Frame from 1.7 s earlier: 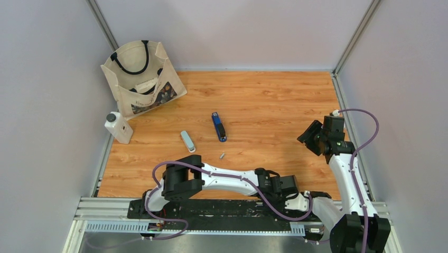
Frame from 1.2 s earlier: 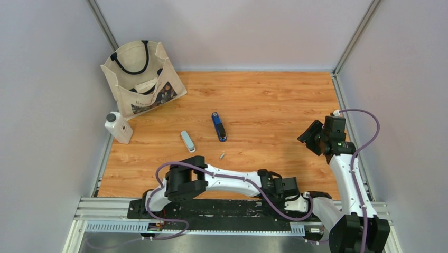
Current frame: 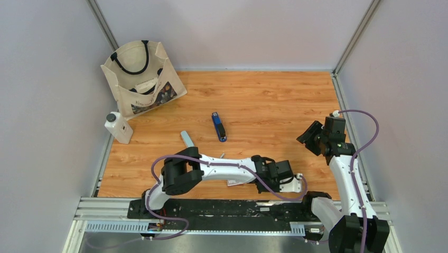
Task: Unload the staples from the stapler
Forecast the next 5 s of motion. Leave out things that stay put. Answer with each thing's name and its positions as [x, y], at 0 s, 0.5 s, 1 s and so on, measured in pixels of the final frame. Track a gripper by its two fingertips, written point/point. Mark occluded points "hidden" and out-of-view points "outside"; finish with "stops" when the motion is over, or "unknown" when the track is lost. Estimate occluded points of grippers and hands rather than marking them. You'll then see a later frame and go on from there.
robot's left gripper: [266, 187]/[266, 188] [267, 193]/[267, 201] [266, 205]/[265, 215] [269, 209]/[268, 218] [269, 207]/[268, 215] [269, 210]/[269, 212] [264, 195]/[264, 197] [250, 155]/[251, 157] [246, 150]/[247, 151] [242, 145]/[251, 152] [211, 107]/[224, 116]
robot's right gripper: [298, 139]/[306, 145] [298, 138]/[306, 145] [298, 138]/[306, 145] [298, 138]/[306, 145] [297, 138]/[305, 145] [297, 138]/[305, 144] [298, 138]/[306, 144] [298, 138]/[306, 144] [298, 138]/[306, 144] [293, 138]/[302, 145] [259, 141]/[270, 147]

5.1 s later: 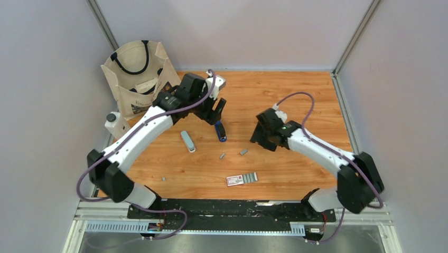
robot's left gripper: [208, 109]/[221, 119] [193, 131]/[204, 144] [191, 134]/[202, 147] [189, 133]/[200, 147] [188, 135]/[199, 148] stops
robot's right gripper: [253, 141]/[264, 146] [235, 144]/[246, 149] [237, 147]/[247, 152] [239, 149]/[246, 152] [243, 151]/[248, 153] [246, 152]/[248, 152] [247, 160]/[249, 160] [246, 173]/[249, 172] [244, 176]/[246, 176] [246, 179]/[248, 178] [245, 180]/[248, 179]

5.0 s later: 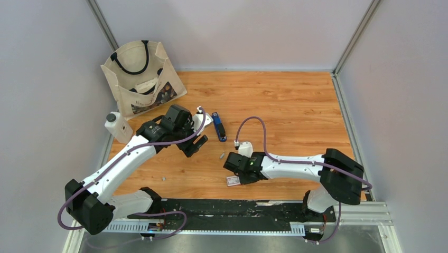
robot's left gripper: [187, 137]/[197, 150] [187, 137]/[197, 150] [188, 138]/[198, 151] [188, 138]/[198, 151] [188, 138]/[198, 151] [188, 138]/[198, 151] [197, 141]/[205, 153] [219, 148]/[224, 156] [223, 152]/[225, 155] [226, 153]/[227, 154] [228, 156]/[229, 157]
robot's right gripper: [245, 180]/[248, 179] [243, 180]/[250, 179] [245, 177]/[247, 177] [245, 185]/[245, 185] [245, 185]/[245, 185] [245, 184]/[245, 184] [238, 164]/[250, 161] [264, 167]/[275, 167] stops

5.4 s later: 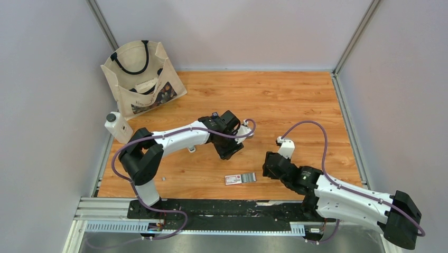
robot's left gripper: [225, 151]/[229, 159] [225, 153]/[227, 162] [223, 153]/[225, 161] [221, 153]/[222, 160] [222, 157]/[223, 159] [216, 141]/[216, 143] [206, 159]/[205, 161] [215, 159]/[214, 160] [218, 159]/[217, 160] [218, 158]/[217, 160] [221, 151]/[217, 160]
robot's right gripper: [264, 167]/[274, 167] [263, 166]/[273, 167] [263, 165]/[273, 166] [263, 165]/[273, 166] [263, 165]/[273, 165] [258, 152]/[268, 152] [234, 156]/[240, 152] [223, 164]/[227, 159] [219, 163]/[223, 159] [218, 161]/[220, 159] [218, 158]/[219, 158]

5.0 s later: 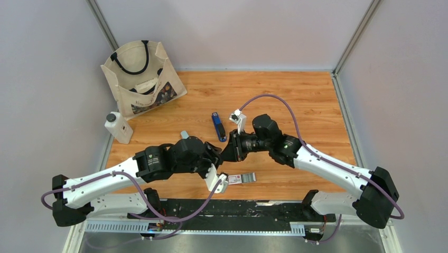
robot's left gripper: [221, 150]/[217, 161] [210, 135]/[207, 151] [195, 139]/[197, 154] [197, 147]/[200, 158] [198, 148]/[201, 158] [198, 146]/[202, 157] [197, 146]/[201, 156] [197, 145]/[201, 156] [200, 149]/[204, 158] [212, 160]/[214, 168] [219, 164]/[220, 172]
robot's right gripper: [218, 158]/[219, 158] [235, 160]/[236, 160] [253, 174]/[255, 174] [252, 178]/[254, 178] [250, 178]/[252, 177] [248, 177]/[250, 177] [247, 178]/[250, 177] [246, 178]/[251, 177] [254, 175]/[255, 174] [261, 173]/[264, 173] [254, 176]/[257, 177]

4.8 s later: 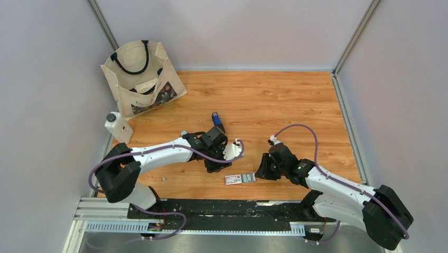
robot's left gripper: [217, 163]/[219, 171] [220, 167]/[221, 175] [222, 169]/[223, 177] stops
robot's right gripper: [255, 175]/[258, 176] [253, 177]/[255, 177] [251, 177]/[253, 178] [251, 178]/[255, 179] [253, 178]/[257, 178] [255, 177]/[258, 178] [255, 177]/[256, 178] [252, 176]/[253, 177] [248, 178]/[249, 178] [243, 179]/[245, 180] [241, 179]/[244, 180]

